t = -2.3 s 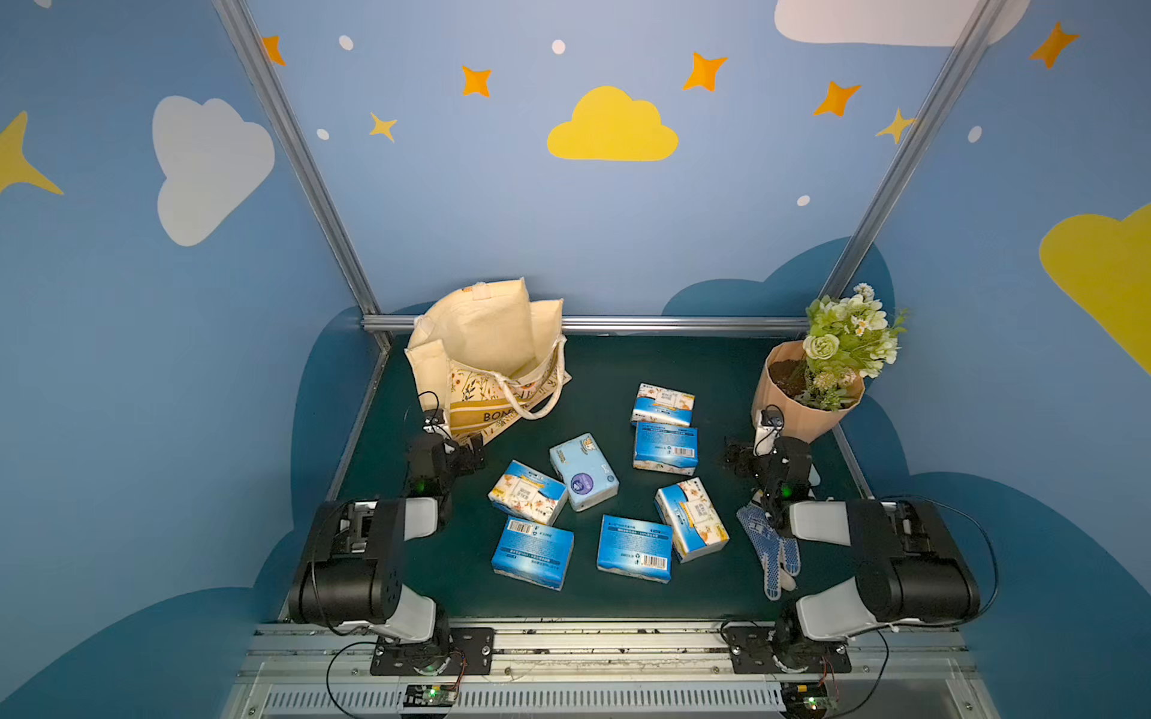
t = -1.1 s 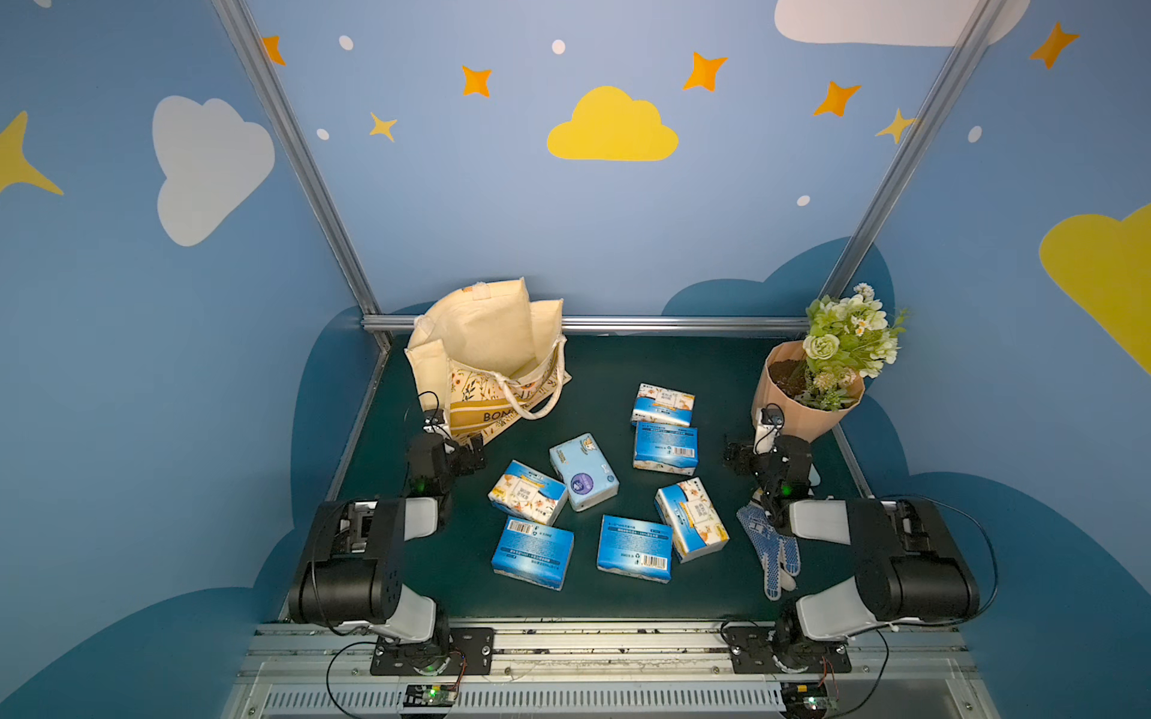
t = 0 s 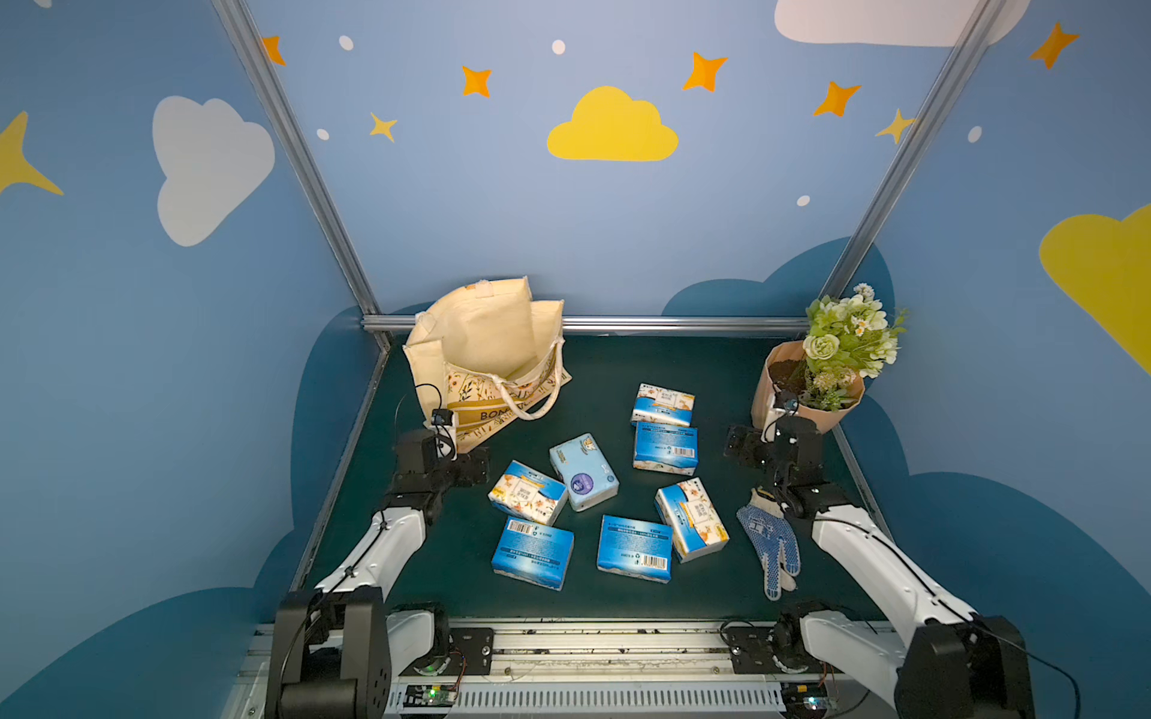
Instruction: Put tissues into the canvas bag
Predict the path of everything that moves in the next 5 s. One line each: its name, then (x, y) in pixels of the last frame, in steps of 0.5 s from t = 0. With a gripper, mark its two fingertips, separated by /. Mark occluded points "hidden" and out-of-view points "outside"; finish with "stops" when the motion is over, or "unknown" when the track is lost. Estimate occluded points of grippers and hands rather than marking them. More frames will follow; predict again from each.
robot's left gripper: (446, 451)/(489, 451) (470, 469)/(507, 485) (483, 479)/(517, 501) (514, 449)/(548, 473) (540, 454)/(573, 477) (539, 454)/(572, 477) (540, 450)/(574, 472) (567, 470)/(597, 497) (551, 469)/(583, 499) (554, 480)/(585, 508) (559, 482)/(588, 511)
robot's right gripper: (729, 426)/(772, 434) (716, 432)/(750, 446) (657, 437)/(687, 442) (655, 491)/(693, 495) (688, 516)/(735, 523) (681, 469)/(725, 467) (673, 443)/(709, 452) (668, 470)/(706, 476) (651, 544)/(697, 536) (683, 512)/(730, 514) (667, 506)/(709, 498)

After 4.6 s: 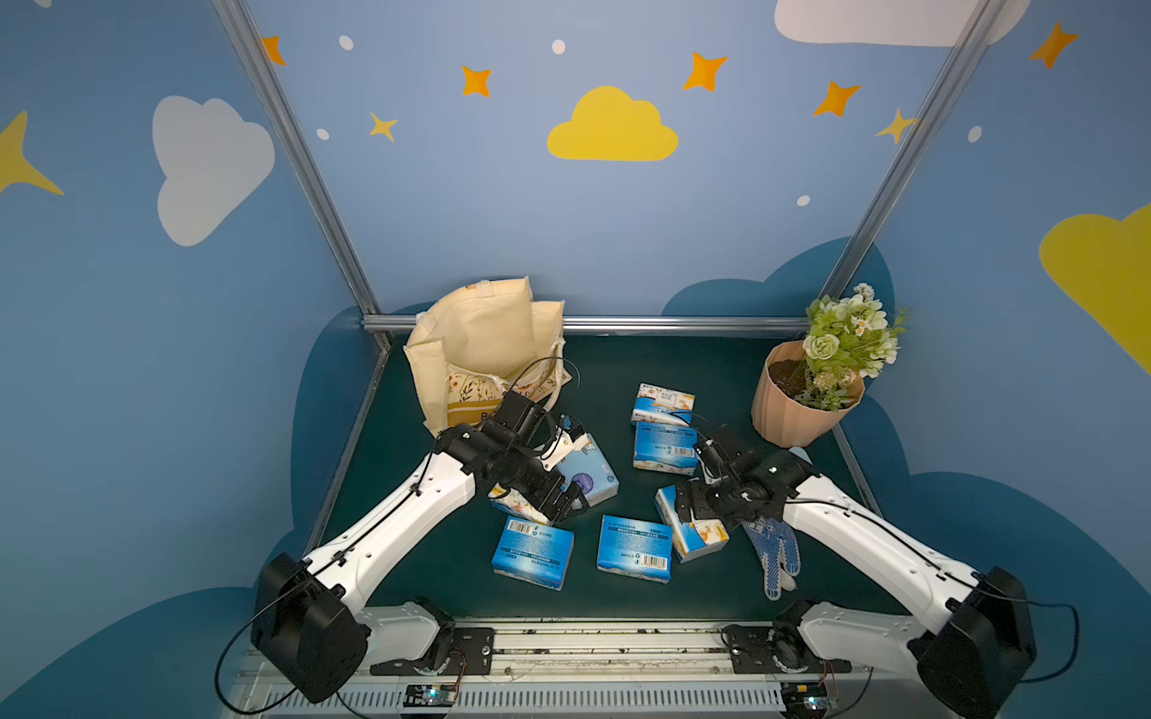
blue and floral tissue pack: (691, 518) (691, 518) (687, 521) (690, 523) (694, 514) (682, 455) (618, 373) (549, 330) (516, 311) (510, 312) (511, 321)
robot's left gripper: (555, 480)/(585, 508) (559, 483)/(588, 512) (559, 484)/(587, 514) (558, 484)/(586, 514) (550, 478)/(579, 512) (508, 467)/(545, 497) (483, 448)/(525, 464) (474, 445)/(516, 454) stops
robot's right gripper: (677, 508)/(723, 507) (665, 508)/(707, 500) (657, 512)/(697, 501) (660, 515)/(700, 504) (671, 508)/(703, 501) (659, 446)/(693, 439) (597, 358)/(628, 349) (520, 313)/(545, 298) (493, 289)/(519, 274) (492, 305)/(521, 296) (492, 304)/(522, 296)

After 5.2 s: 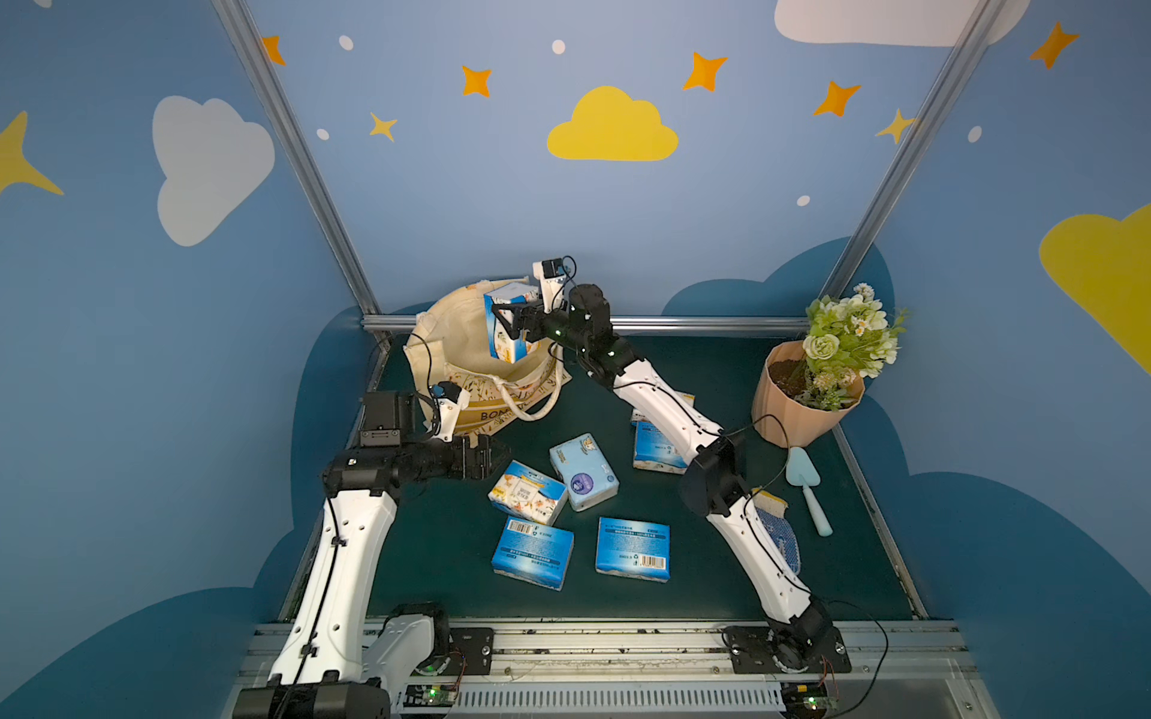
blue and floral tissue pack: (511, 324) (514, 326) (522, 329) (522, 333) (520, 338) (511, 354) (504, 367) stops
robot's left gripper: (469, 447)/(508, 450) (470, 446)/(508, 449) (470, 446)/(509, 448) (449, 358)/(493, 359) (442, 337)/(487, 332) (444, 349)/(488, 343) (449, 360)/(494, 362) (519, 406)/(555, 430) (581, 500)/(594, 546) (635, 523)/(638, 574) (641, 521)/(638, 572)
robot's right gripper: (492, 306)/(522, 297) (492, 307)/(522, 297) (509, 301)/(538, 294) (498, 310)/(527, 301) (502, 302)/(530, 296) (512, 273)/(540, 270) (599, 312)/(644, 305) (693, 452)/(743, 457) (730, 472)/(775, 495) (764, 475)/(808, 508) (780, 470)/(818, 508)

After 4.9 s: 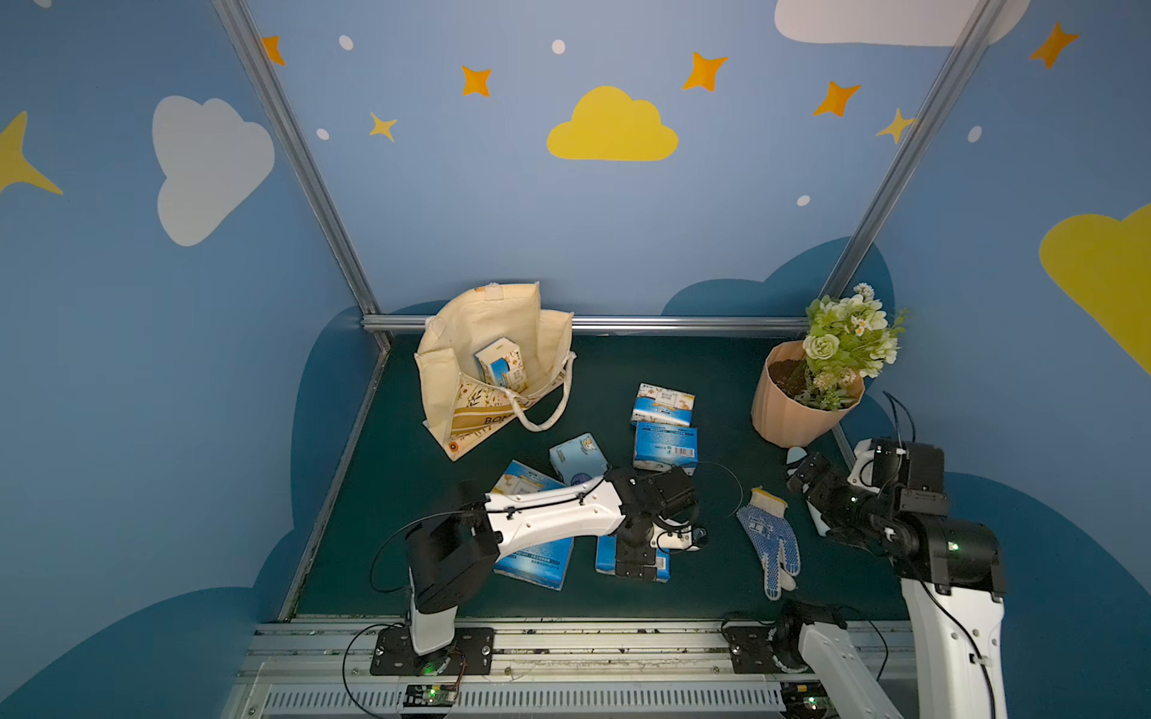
blue and floral tissue pack: (504, 367) (504, 367) (504, 367) (504, 367) hidden (506, 372) (516, 386) stops
blue tissue pack with barcode: (633, 548) (633, 554) (645, 529) (634, 422) (570, 348) (500, 347) (496, 365) stops
robot's left gripper: (642, 519)/(639, 571) (638, 537)/(636, 579) (642, 534)/(642, 566) (649, 403)/(663, 434) (538, 306)/(565, 324) (487, 323)/(525, 338) (487, 311)/(529, 327) (514, 269)/(559, 294) (515, 298)/(558, 324) (466, 340)/(516, 360) (467, 353)/(517, 369)
robot's right gripper: (782, 469)/(821, 507) (779, 470)/(815, 508) (780, 469)/(815, 507) (776, 473)/(811, 510) (771, 469)/(805, 505) (770, 466)/(803, 501) (768, 464)/(801, 499) (695, 463)/(734, 476) (628, 434)/(665, 441) (560, 424)/(595, 428) (561, 418)/(571, 419)

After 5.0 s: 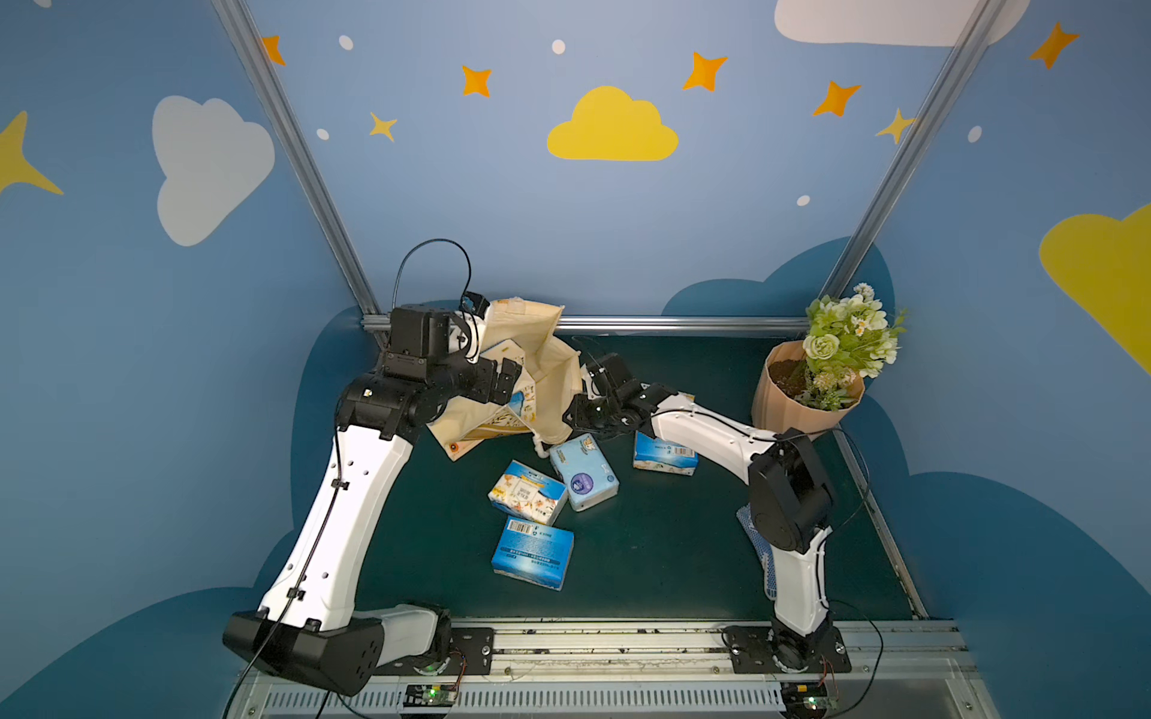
blue tissue pack with barcode: (502, 363) (495, 365) hidden (500, 392) stops
robot's left gripper: (467, 353)/(517, 369) (459, 348)/(511, 362) (456, 347)/(508, 360) (465, 351)/(515, 364) (467, 349)/(516, 365) (472, 344)/(520, 365) (559, 375)/(590, 416) (648, 393)/(665, 430) (656, 427)/(665, 462) (658, 420)/(665, 457) (652, 432)/(657, 468)
robot's right gripper: (562, 419)/(573, 421) (545, 389)/(546, 389) (531, 376)/(532, 376) (542, 401)/(566, 401) (538, 392)/(571, 389) (546, 379)/(581, 375) (694, 362)/(735, 376) (749, 440)/(790, 466) (748, 457)/(788, 484) (743, 463)/(783, 489) (741, 465)/(781, 490)

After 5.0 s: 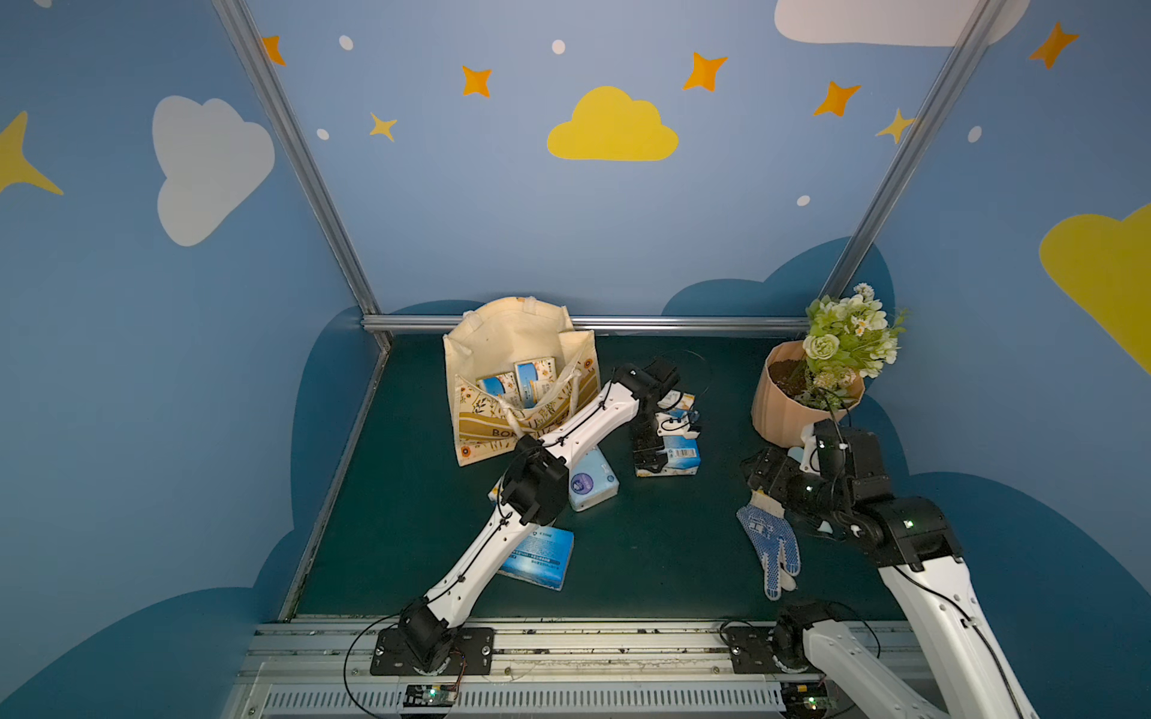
blue tissue pack with barcode: (667, 453) (671, 457) (685, 417) (680, 369) (574, 310) (519, 332) (525, 353) (539, 390) stops
robot's left gripper: (652, 434)/(656, 469) (653, 443)/(659, 469) (659, 422)/(670, 447) (658, 355)/(674, 383) (542, 296)/(568, 318) (487, 335)/(515, 350) (503, 351)/(533, 363) (513, 369)/(550, 387) (501, 302)/(546, 322) (561, 383)/(588, 426) (521, 501)/(529, 554)
robot's right gripper: (741, 465)/(780, 491) (739, 463)/(778, 488) (740, 462)/(778, 486) (747, 456)/(786, 481) (743, 456)/(782, 480) (736, 454)/(774, 478) (737, 455)/(775, 479) (736, 458)/(774, 482) (733, 459)/(771, 481) (701, 461)/(737, 473) (701, 461)/(737, 474)

